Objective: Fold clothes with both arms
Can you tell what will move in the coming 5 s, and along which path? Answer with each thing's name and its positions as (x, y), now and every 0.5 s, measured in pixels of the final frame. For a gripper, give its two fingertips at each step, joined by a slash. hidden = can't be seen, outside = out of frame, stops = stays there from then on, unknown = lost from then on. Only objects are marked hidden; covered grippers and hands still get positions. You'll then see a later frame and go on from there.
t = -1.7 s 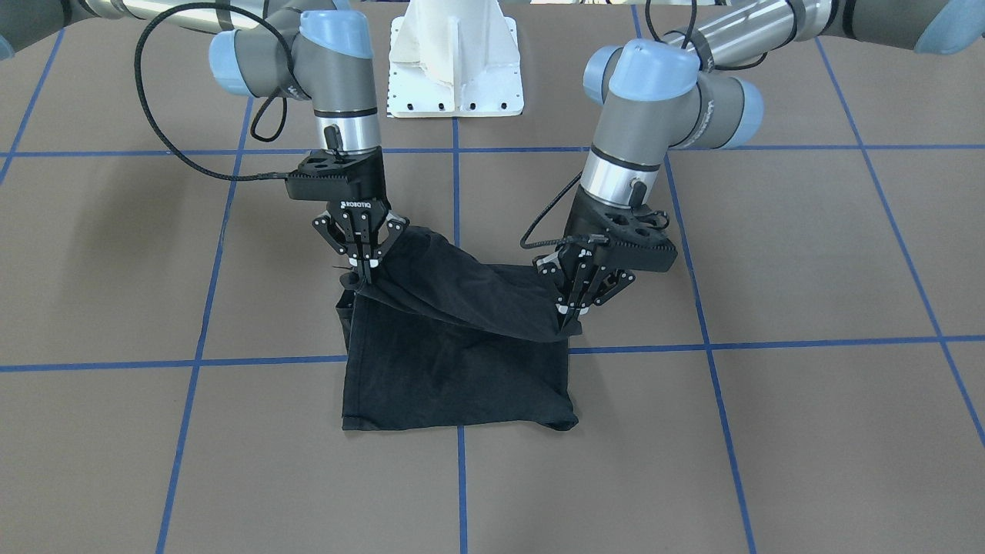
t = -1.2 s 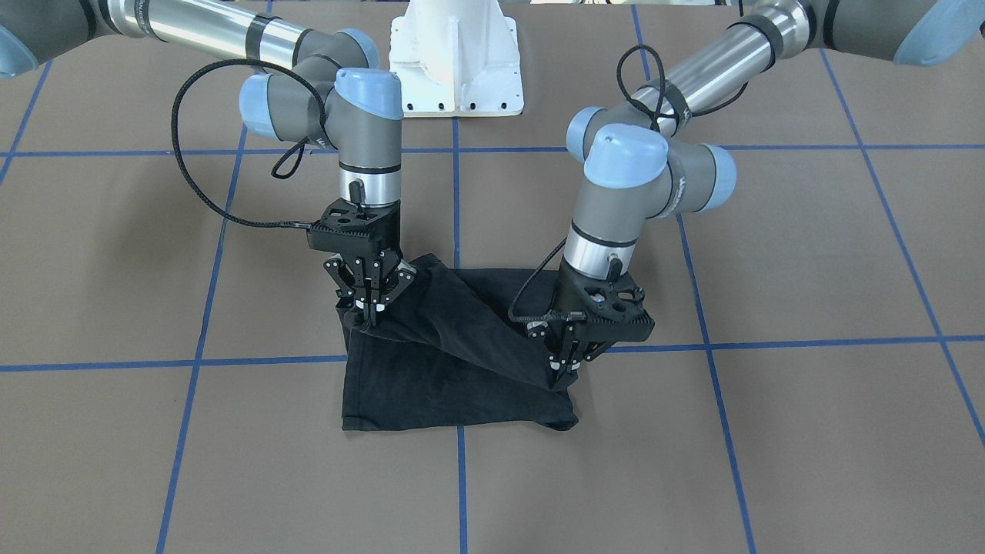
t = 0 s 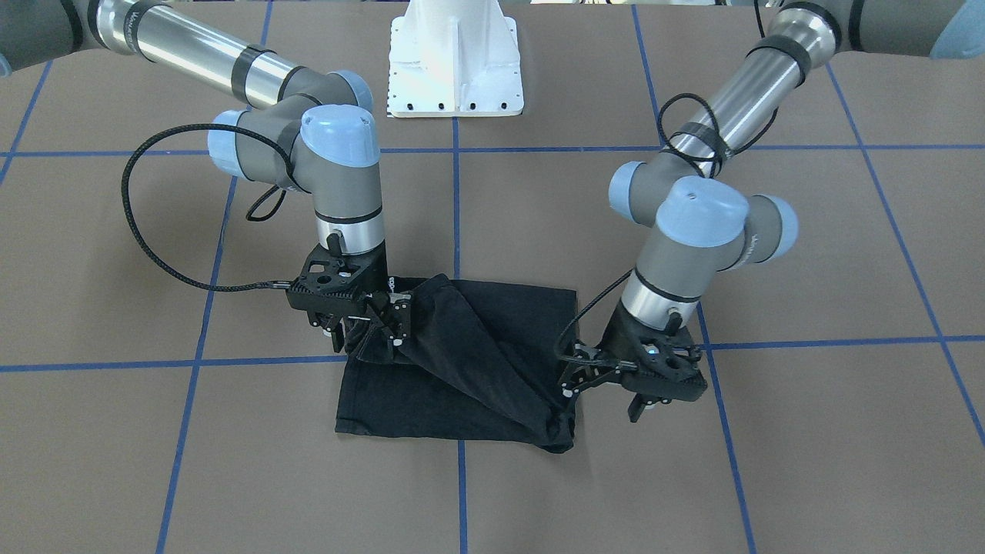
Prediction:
robot's left gripper: (627, 416)/(573, 407) (686, 373)/(627, 352) (688, 370)/(629, 349) stops
robot's right gripper: (391, 356)/(345, 350) (451, 318)/(395, 313) (471, 299)/(424, 292) (463, 287)/(420, 282) (450, 284)/(435, 283) (434, 297)/(433, 297) (385, 365)/(384, 364) (357, 431)/(356, 431) (366, 451)/(336, 448) (447, 401)/(383, 400) (460, 347)/(404, 344)

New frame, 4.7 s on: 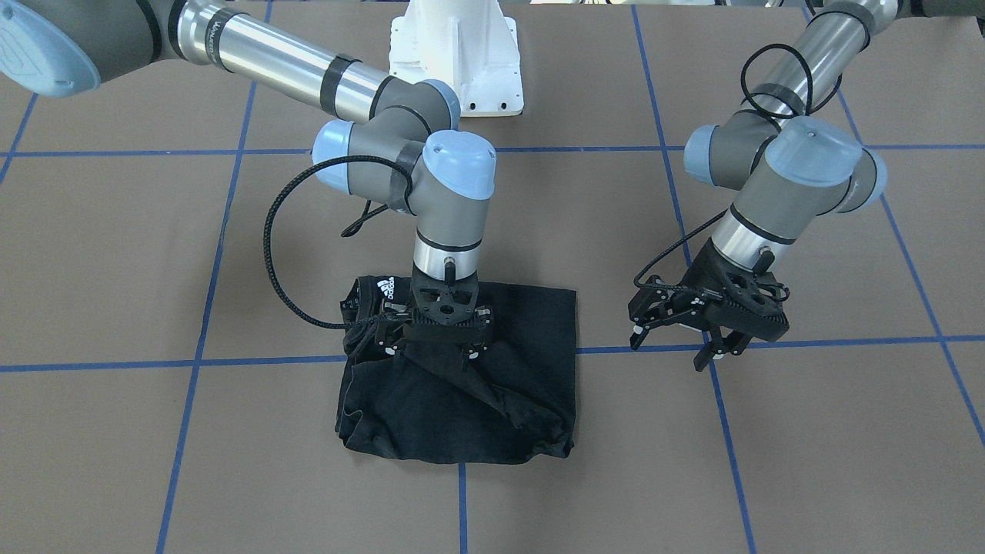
black shirt: (459, 371) (459, 371) (459, 371) (457, 373) (456, 377) (450, 382) stops
robot's left gripper: (694, 367)/(635, 347) (697, 364)/(639, 345) (699, 362)/(641, 342) (699, 362)/(641, 343) (699, 362)/(640, 343) (697, 361)/(639, 341) (700, 350)/(641, 328) (770, 310)/(702, 287) (954, 264)/(874, 241) outside outside
robot's right gripper: (460, 369)/(399, 366) (459, 331)/(408, 329) (439, 326)/(405, 327) (416, 339)/(411, 339) (372, 396)/(371, 396) (375, 432)/(363, 432) (390, 436)/(324, 434) (276, 366)/(200, 369) (79, 269)/outside outside outside

